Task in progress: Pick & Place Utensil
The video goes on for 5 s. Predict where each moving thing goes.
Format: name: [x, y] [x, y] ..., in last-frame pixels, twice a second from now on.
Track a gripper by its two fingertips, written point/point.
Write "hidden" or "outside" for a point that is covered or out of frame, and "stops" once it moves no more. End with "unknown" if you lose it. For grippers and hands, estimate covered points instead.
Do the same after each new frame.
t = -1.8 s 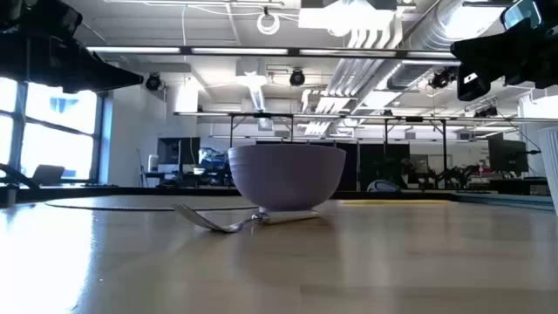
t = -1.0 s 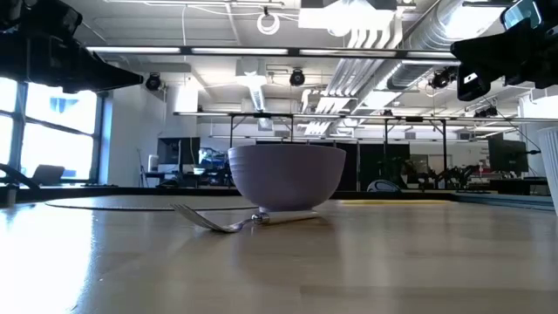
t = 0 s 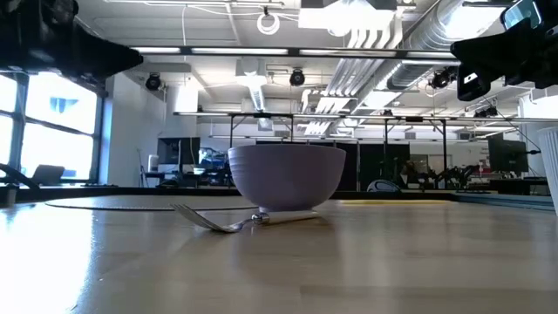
robot's left gripper: [142, 57]/[138, 52] [130, 33]/[116, 24] [139, 36]/[124, 23] [168, 39]/[156, 27] [219, 43]/[209, 33] [252, 46]/[244, 35] [306, 78]/[303, 67] [304, 96]/[303, 89] [297, 117]/[296, 114] [285, 136]/[282, 133] [277, 163]/[272, 165]
robot's right gripper: [452, 47]/[452, 47] [452, 47]/[452, 48] [452, 47]/[452, 48] [452, 47]/[452, 48] [452, 49]/[452, 49] [452, 50]/[452, 50] [452, 51]/[452, 51] [452, 54]/[451, 55] stops

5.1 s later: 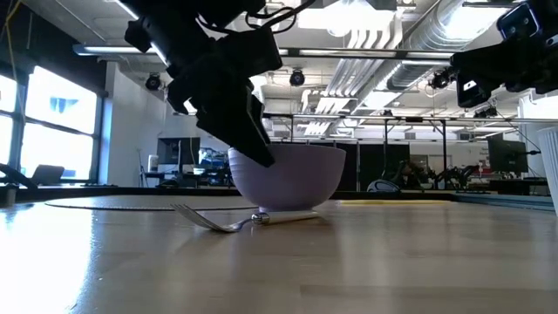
purple bowl: [287, 179] [271, 179] [255, 154] [181, 125] [172, 152] [172, 174] stops
robot's left gripper: [274, 165]/[268, 168] [269, 168]/[269, 168] [253, 137]/[252, 137] [183, 98]/[183, 98] [196, 145]/[196, 145] [189, 165]/[190, 165] [188, 164]/[191, 165] [232, 108]/[236, 100] [241, 107]/[246, 97] [290, 151]/[314, 142] [264, 221]/[290, 224]
robot's right gripper: [452, 59]/[451, 60] [452, 60]/[451, 60] [452, 60]/[451, 60] [451, 62]/[451, 63] [451, 62]/[451, 62] [451, 62]/[451, 62] [451, 62]/[451, 62] [451, 62]/[451, 62] [451, 62]/[451, 63] [452, 65]/[451, 65] [451, 73]/[451, 73]

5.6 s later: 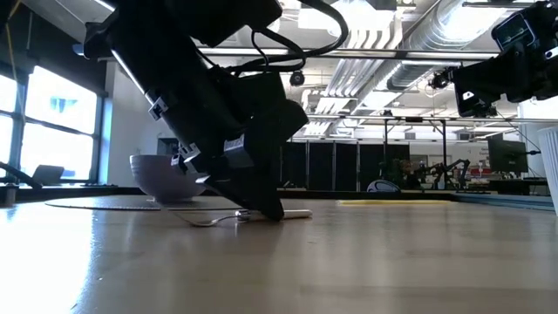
metal fork with white handle: [237, 215] [213, 206] [188, 196] [166, 141] [160, 85] [186, 131] [184, 142] [184, 151] [183, 160] [183, 165] [184, 166]
robot's left gripper: [254, 230]/[261, 232] [238, 226]/[243, 229] [222, 214]/[225, 218] [206, 146]/[207, 146] [195, 88]/[198, 88] [209, 126]/[213, 125] [200, 138]/[204, 138] [196, 138]/[201, 138] [198, 151]/[202, 150] [196, 162]/[201, 162] [198, 164]/[203, 163]

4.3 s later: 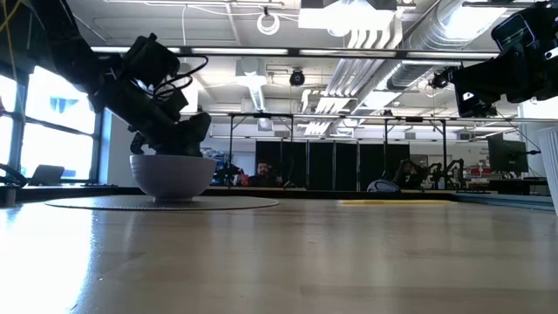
robot's left gripper: [195, 159]/[200, 159] [197, 163]/[202, 162] [194, 167]/[204, 166] [189, 127]/[199, 121] [168, 70]/[161, 49] outside outside outside outside outside [61, 200]/[60, 200]

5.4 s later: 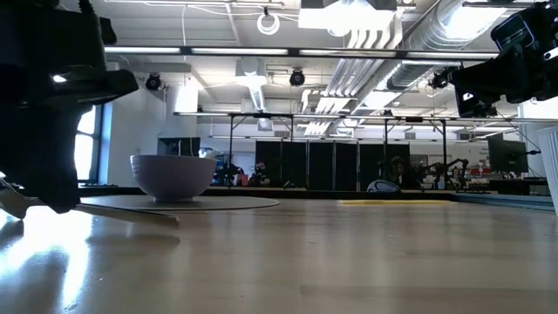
long metal spoon: [80, 208] [77, 200] [84, 192] [89, 162] [66, 81] [49, 77] [32, 73] [43, 74] [123, 78] [142, 58] [173, 57]
robot's left gripper: [71, 207]/[71, 207] [73, 196]/[73, 196] [83, 196]/[83, 196] [92, 158]/[92, 158] [67, 87]/[66, 87] [70, 102]/[70, 102] [28, 70]/[28, 70] [40, 74]/[40, 74] [126, 85]/[126, 85] [142, 46]/[142, 46] [185, 44]/[185, 44]
robot's right gripper: [450, 78]/[450, 78] [450, 78]/[450, 78] [450, 78]/[450, 78] [450, 78]/[450, 78] [450, 78]/[450, 78] [450, 78]/[450, 78] [450, 78]/[450, 78] [447, 34]/[446, 34] outside outside outside

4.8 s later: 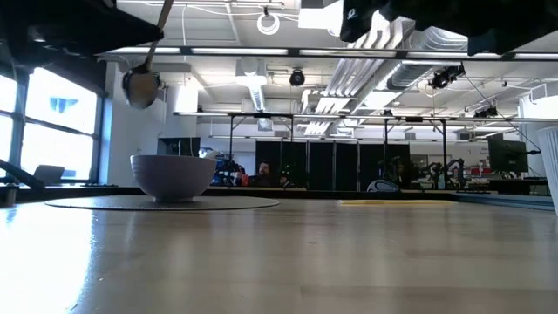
long metal spoon: [154, 45] [201, 75] [202, 106] [185, 120] [184, 134] [187, 141] [190, 144] [190, 144] [194, 150] [199, 155] [199, 162]
robot's left gripper: [163, 33]/[163, 33] [204, 77]/[204, 77] [205, 106]/[205, 106] [188, 120]/[188, 120] [184, 134]/[184, 134] [185, 146]/[185, 146] [187, 150]/[187, 151] [187, 151]/[187, 151] [191, 154]/[191, 154] [200, 160]/[201, 161] [201, 158]/[202, 160]
robot's right gripper: outside [309, 10]/[309, 11] stops

